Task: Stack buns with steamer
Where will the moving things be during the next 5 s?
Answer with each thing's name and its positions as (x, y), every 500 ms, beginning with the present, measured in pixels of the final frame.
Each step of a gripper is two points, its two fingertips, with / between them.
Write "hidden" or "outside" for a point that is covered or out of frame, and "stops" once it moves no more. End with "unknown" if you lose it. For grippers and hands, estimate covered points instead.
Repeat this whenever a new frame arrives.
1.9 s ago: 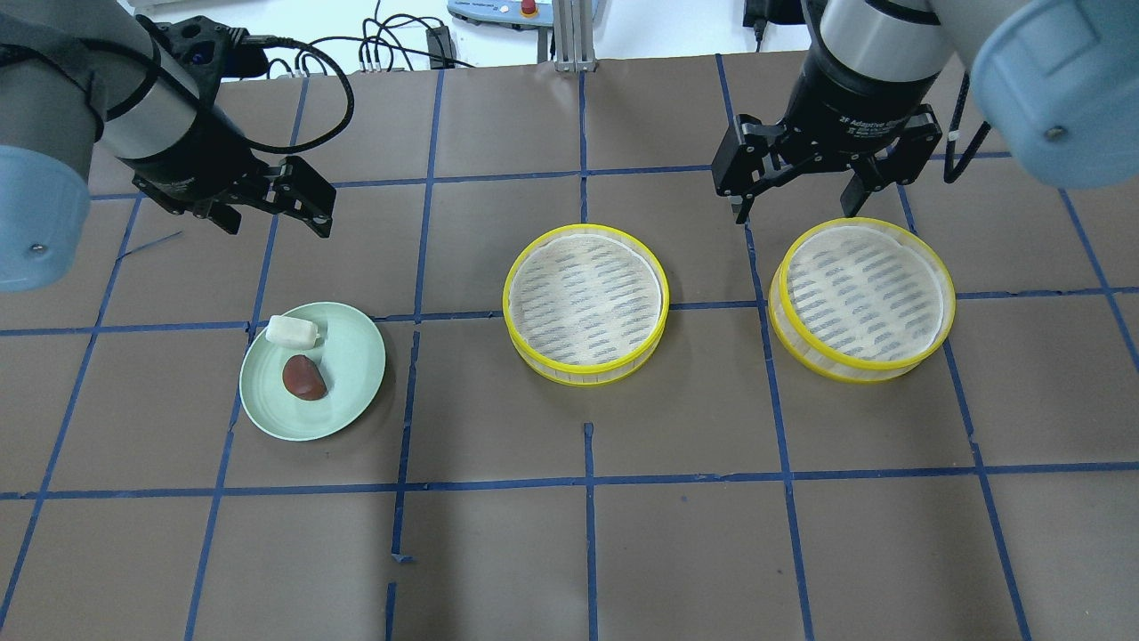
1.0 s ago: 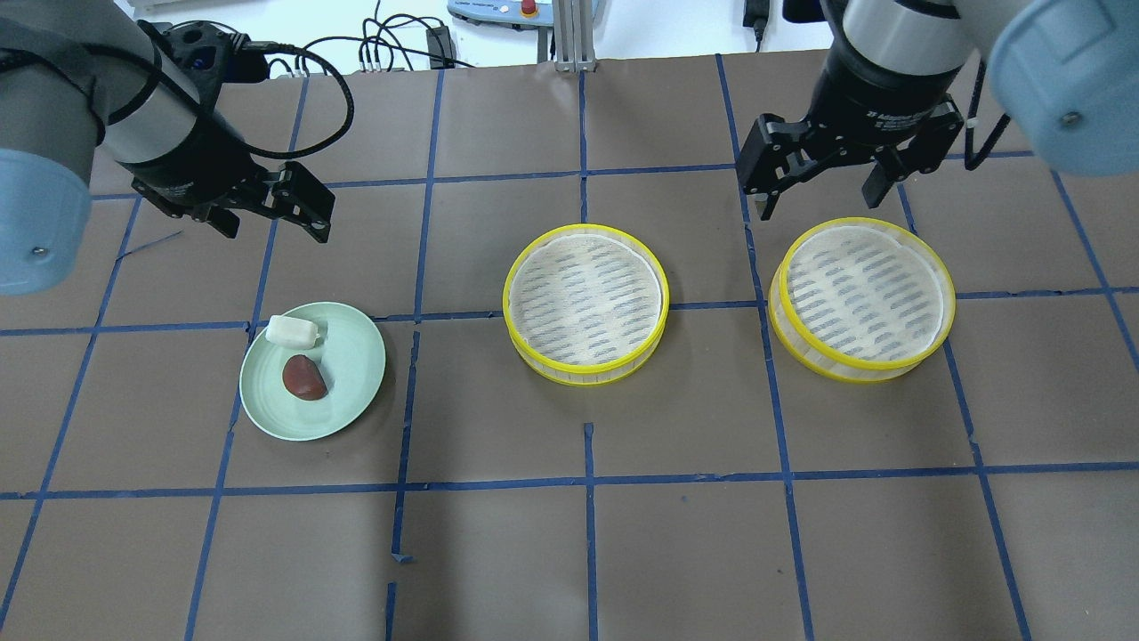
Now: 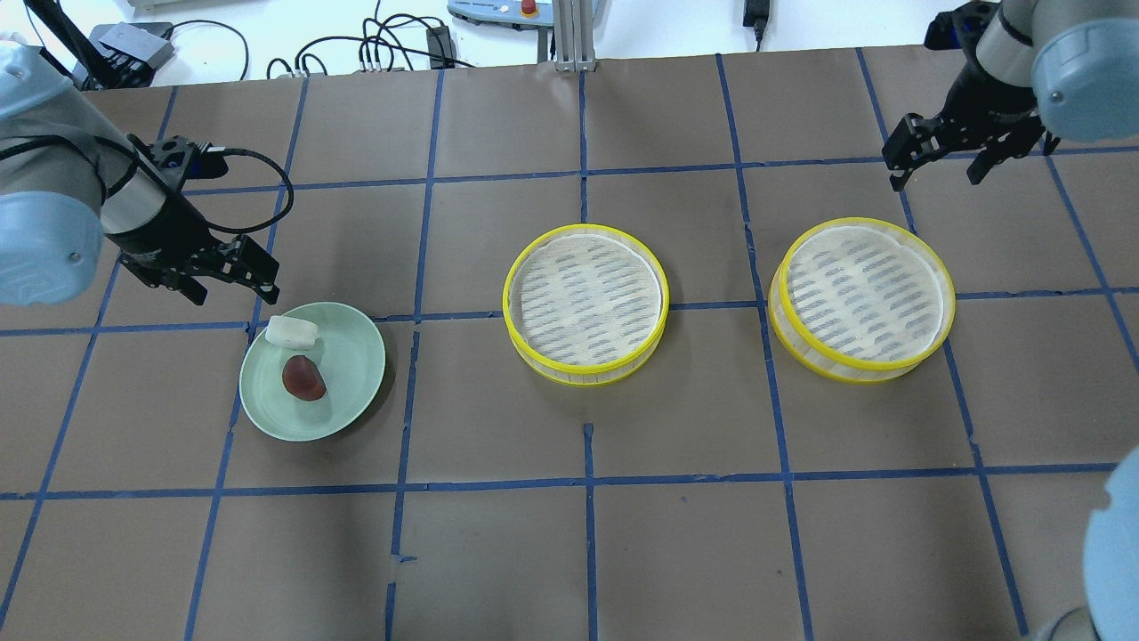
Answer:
white bun: (292, 331) (292, 331) (296, 327) (322, 302) (349, 278) (467, 265) (555, 277) (572, 295) (566, 296) (564, 296) hidden
yellow-rimmed steamer tray: (863, 297) (863, 297) (863, 298) (864, 301) (865, 304) (884, 272) (895, 254) (888, 254) (818, 252) (656, 248) (582, 276)
robot's left gripper: (220, 307)/(284, 305) (259, 345)/(316, 339) (282, 343)/(301, 341) (281, 324)/(283, 324) (337, 295)/(338, 295) (470, 264)/(471, 264) (569, 283)/(570, 283) (580, 306)/(601, 299) (527, 279)/(591, 264) (395, 227)/(460, 221) (272, 278)/(333, 278)
robot's right gripper: (897, 193)/(964, 185) (913, 250)/(975, 246) (923, 281)/(976, 279) (939, 294)/(957, 293) (946, 292)/(952, 292) (971, 255)/(978, 255) (988, 237)/(994, 236) (982, 237)/(989, 236) (915, 231)/(922, 230) (751, 236)/(757, 235) (665, 266)/(672, 265)

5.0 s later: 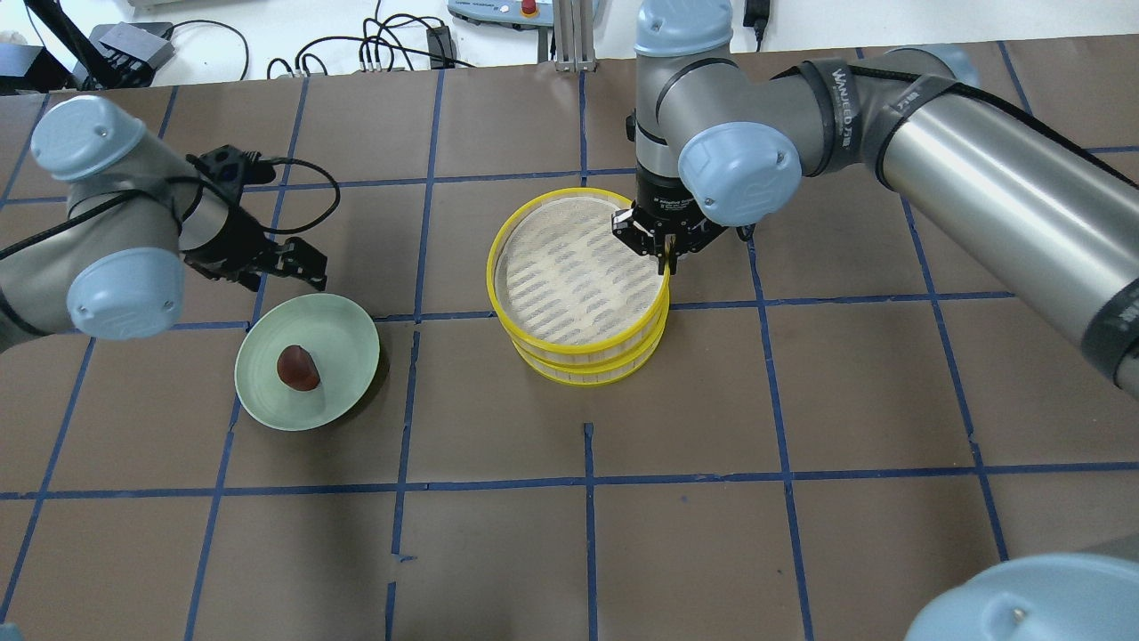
brown bun: (299, 367) (301, 368) (303, 370) (299, 355) (302, 323) (362, 270) (488, 245) (573, 285) (574, 297) (552, 296) (537, 302)
robot's left gripper: (268, 282)/(329, 282) (260, 350)/(315, 345) (280, 375)/(328, 368) (295, 361)/(306, 360) (290, 332)/(297, 331) (350, 274)/(356, 272) (488, 237)/(494, 234) (547, 251)/(569, 239) (526, 254)/(589, 222) (405, 222)/(475, 216) (212, 209)/(297, 214)
robot's right gripper: (666, 266)/(672, 266) (670, 272)/(677, 271) (667, 268)/(673, 267) (668, 268)/(674, 267) (650, 265)/(696, 261) (700, 210)/(783, 209) (766, 212)/(866, 211) stops

